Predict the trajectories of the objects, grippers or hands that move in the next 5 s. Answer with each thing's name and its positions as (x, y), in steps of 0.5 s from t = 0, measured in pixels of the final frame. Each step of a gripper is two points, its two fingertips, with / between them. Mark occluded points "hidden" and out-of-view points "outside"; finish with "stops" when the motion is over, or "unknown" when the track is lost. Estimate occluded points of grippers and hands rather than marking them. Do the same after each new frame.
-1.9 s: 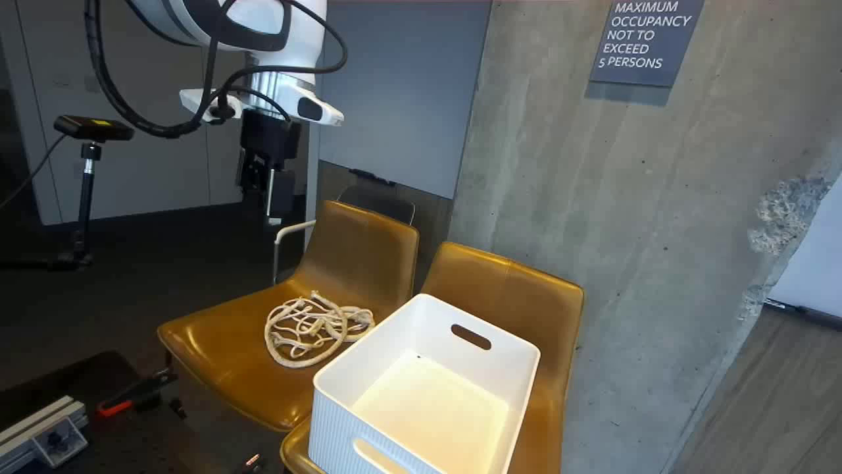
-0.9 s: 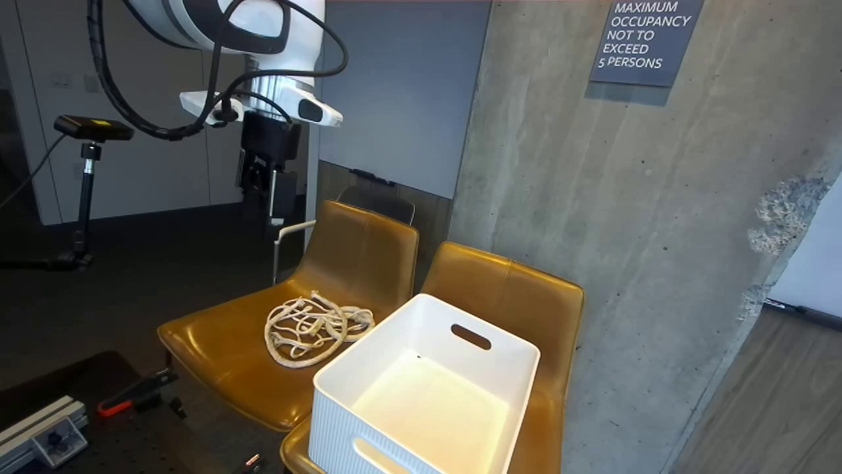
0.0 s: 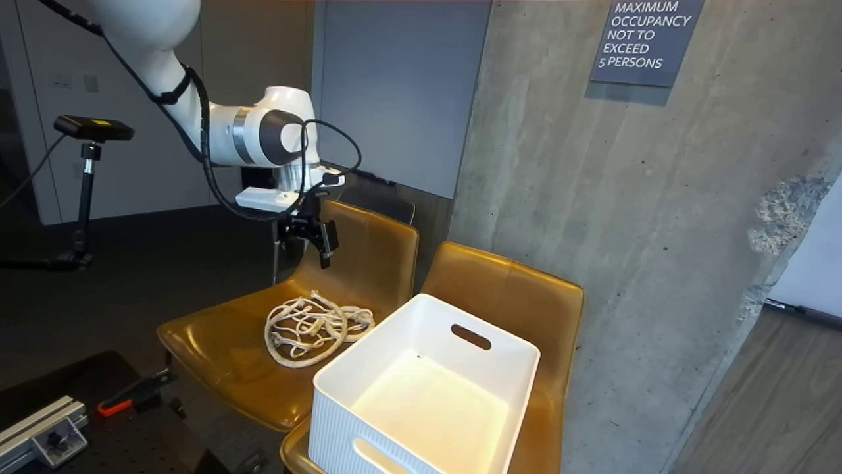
tangled white ropes: (318, 325) (318, 325) (318, 325) (317, 327) (311, 330) (301, 334) (307, 327) (347, 276) (405, 209) (477, 141) (513, 138)
thick braided rope: (305, 336) (305, 336) (305, 336) (304, 337) (297, 340) (278, 348) (286, 340) (338, 292) (384, 233) (446, 167) (482, 161)
gripper: (326, 266)/(295, 259) (340, 277)/(309, 274) (346, 301)/(315, 300) (343, 325)/(313, 325) (333, 331)/(308, 332) (306, 336)/(299, 336) (317, 321)/(317, 321) (356, 254)/(356, 254) (407, 164)/(407, 164) (493, 65)/(493, 65) outside

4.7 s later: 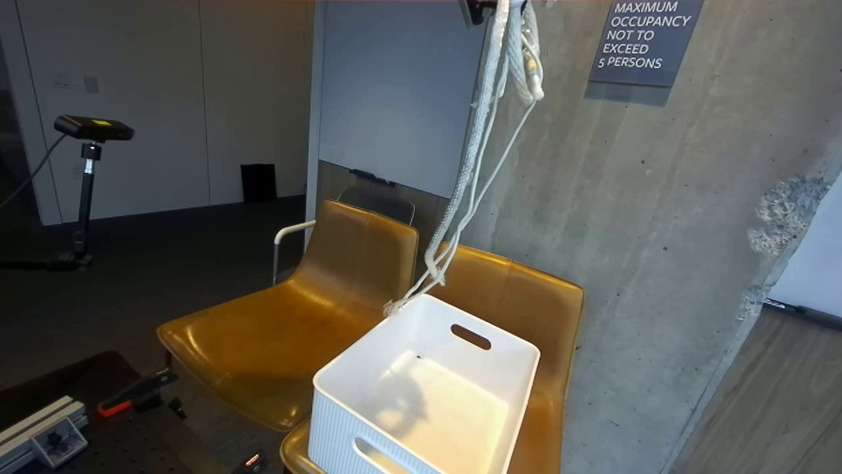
tangled white ropes: (503, 118) (519, 147) (535, 176) (525, 207) (483, 253) (453, 305) (435, 351) (437, 372) (456, 366) (438, 382) (432, 416)
thick braided rope: (468, 145) (488, 169) (508, 194) (501, 219) (462, 261) (436, 315) (417, 364) (417, 385) (434, 377) (418, 398) (432, 438)
gripper: (525, 29)/(525, 29) outside (583, 59)/(583, 59) (545, 125)/(545, 125) (497, 185)/(497, 185) (455, 259)/(455, 259) (436, 318)/(436, 318) (435, 347)/(435, 347) (459, 325)/(459, 325) (445, 336)/(434, 332) (456, 308)/(422, 301)

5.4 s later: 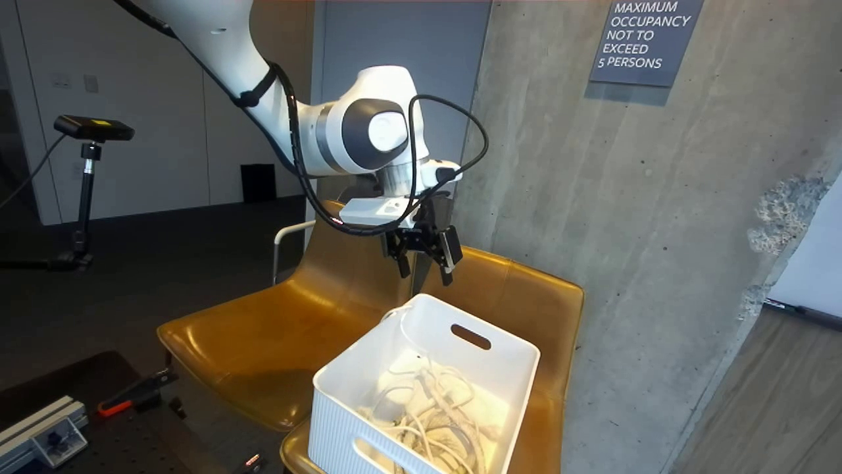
tangled white ropes: (432, 416) (432, 416) (432, 416) (432, 416) (433, 420) (433, 421) (414, 408) (391, 398) stops
thick braided rope: (432, 438) (432, 438) (432, 438) (432, 438) (438, 437) (441, 435) (425, 421) (403, 409) stops
white plastic bin: (424, 396) (424, 396) (424, 396) (424, 396) (430, 399) (431, 399) (413, 389) (385, 379) stops
gripper: (448, 283)/(409, 276) (425, 299)/(393, 287) (424, 313)/(395, 299) (428, 315)/(400, 302) (421, 317)/(409, 310) (417, 314)/(414, 312) (405, 300)/(402, 299) (386, 289)/(383, 288) (393, 296)/(381, 292) (393, 299)/(380, 295) (403, 285)/(380, 279)

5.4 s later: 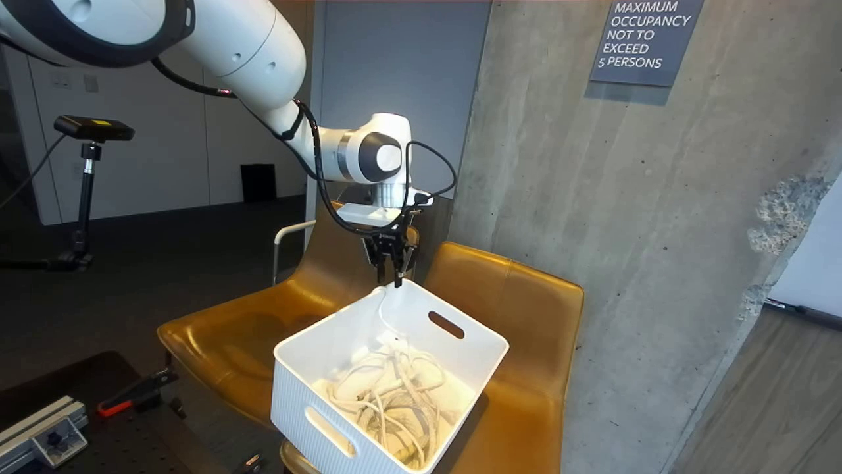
tangled white ropes: (391, 398) (391, 398) (391, 398) (392, 396) (396, 392) (412, 395) (417, 388) (419, 390) (421, 392) (412, 398) (409, 407)
gripper: (399, 286)/(383, 282) (392, 289)/(373, 285) (382, 286)/(381, 286) (384, 281)/(384, 281) (438, 237)/(438, 237) (485, 211)/(485, 211) (503, 159)/(503, 160) (517, 164)/(516, 164) (542, 145)/(541, 146) (472, 217)/(472, 217) (437, 300)/(430, 300)

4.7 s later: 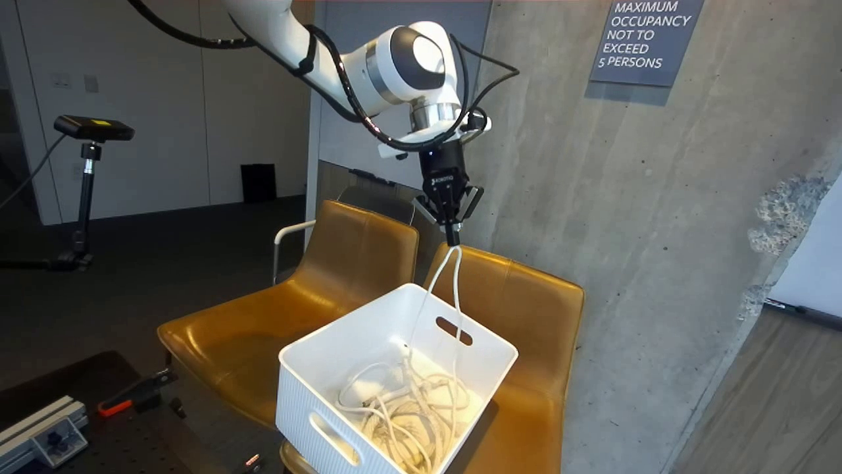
tangled white ropes: (409, 399) (409, 411) (409, 413) (409, 413) (409, 413) (409, 415) (412, 425) (420, 435) (433, 440) (445, 442) (450, 402)
thick braided rope: (410, 417) (410, 417) (410, 417) (410, 417) (410, 417) (410, 417) (412, 424) (418, 431) (427, 432) (432, 430) (431, 424)
white plastic bin: (392, 384) (392, 384) (392, 384) (392, 384) (392, 384) (392, 384) (394, 388) (400, 394) (409, 397) stops
gripper: (457, 245)/(456, 245) (423, 321)/(407, 319) (415, 345)/(376, 340) (417, 375)/(375, 364) (429, 394)/(387, 385) (433, 429)/(389, 422) (438, 440)/(393, 435) (473, 472)/(424, 473) (476, 473)/outside (472, 461)/(471, 461) (478, 396)/(478, 396)

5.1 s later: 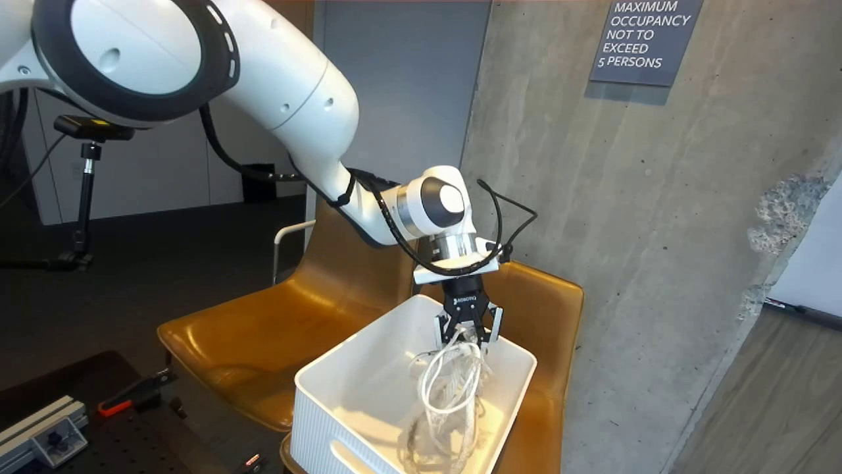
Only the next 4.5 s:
tangled white ropes: (450, 386) (447, 277) (400, 228) (348, 184) (307, 149) (327, 182) (330, 211) (328, 253) (322, 328) (322, 328)
gripper: (479, 366)/(479, 366) (474, 249)/(474, 249) (430, 139)/(430, 139) (362, 90)/(362, 90) (331, 117)/(331, 117) (348, 154)/(348, 154) (352, 181)/(352, 181) (345, 200)/(332, 201) (365, 204)/(330, 205) (362, 189)/(326, 190)

